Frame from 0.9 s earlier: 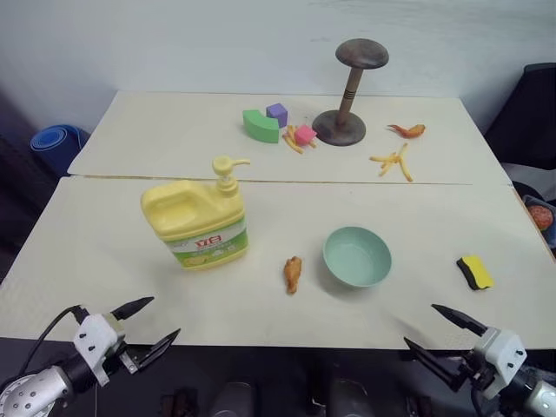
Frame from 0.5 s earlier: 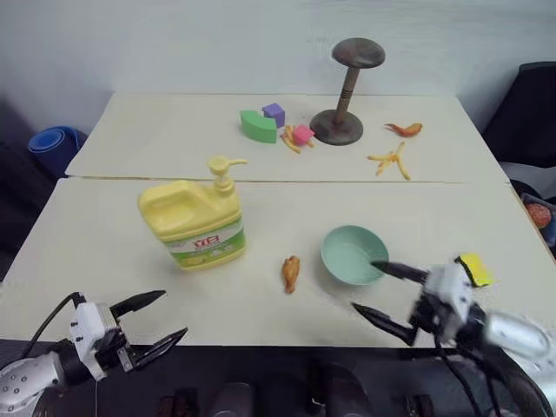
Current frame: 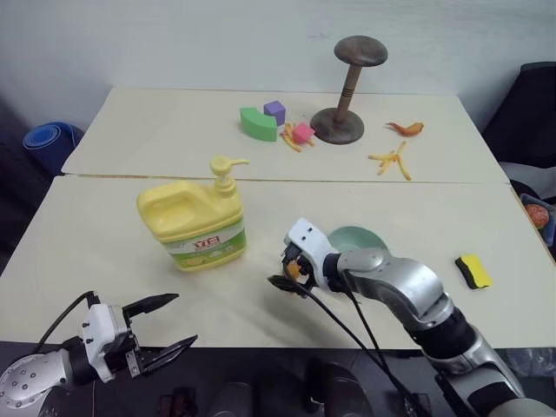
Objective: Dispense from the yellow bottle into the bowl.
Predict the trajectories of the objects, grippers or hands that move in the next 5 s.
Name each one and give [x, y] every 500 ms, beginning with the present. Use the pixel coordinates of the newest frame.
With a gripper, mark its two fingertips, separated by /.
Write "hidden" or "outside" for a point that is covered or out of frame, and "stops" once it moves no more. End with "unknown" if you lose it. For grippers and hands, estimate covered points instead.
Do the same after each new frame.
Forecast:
toy chicken drumstick: [291, 273] [290, 276] [290, 277] [307, 246] [398, 249] [453, 272] [452, 277] hidden hidden hidden hidden
green bowl: [357, 256] [358, 255] [359, 255] [363, 256] [359, 254] [360, 253] [361, 254] [347, 241] [305, 206] [257, 166] [250, 171]
yellow bottle pump head: [225, 165] [220, 165] [219, 165] [224, 165] [218, 166] [218, 165] [221, 165] [217, 165] [216, 165] [215, 164] [214, 172]
left gripper: [179, 295]/[198, 335] [180, 289]/[201, 329] [183, 283]/[204, 323] [193, 278]/[214, 318] [224, 268]/[243, 312] [238, 263]/[256, 308] [230, 262]/[248, 305] [199, 246]/[219, 278] [205, 196]/[218, 213] [223, 137]/[225, 141] [223, 147]/[225, 151]
right gripper: [268, 279]/[293, 257] [278, 287]/[295, 269] [281, 286]/[294, 273] [294, 254]/[304, 235] [384, 255]/[393, 235] [405, 273]/[420, 242] [346, 281]/[362, 255] [323, 265]/[334, 254] [292, 234]/[300, 223] [257, 202]/[261, 187] [253, 206]/[257, 191]

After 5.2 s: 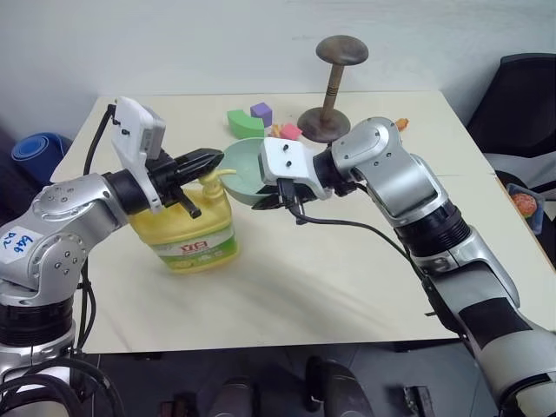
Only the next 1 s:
green bowl: [248, 172] [264, 186] [333, 235]
yellow bottle pump head: [213, 175] [213, 178] [202, 175]
left gripper: [222, 152]/[224, 155] [223, 152]/[225, 155] [219, 260]/[220, 263]
right gripper: [251, 208]/[255, 193] [264, 222]/[269, 207] [321, 259]/[327, 249]

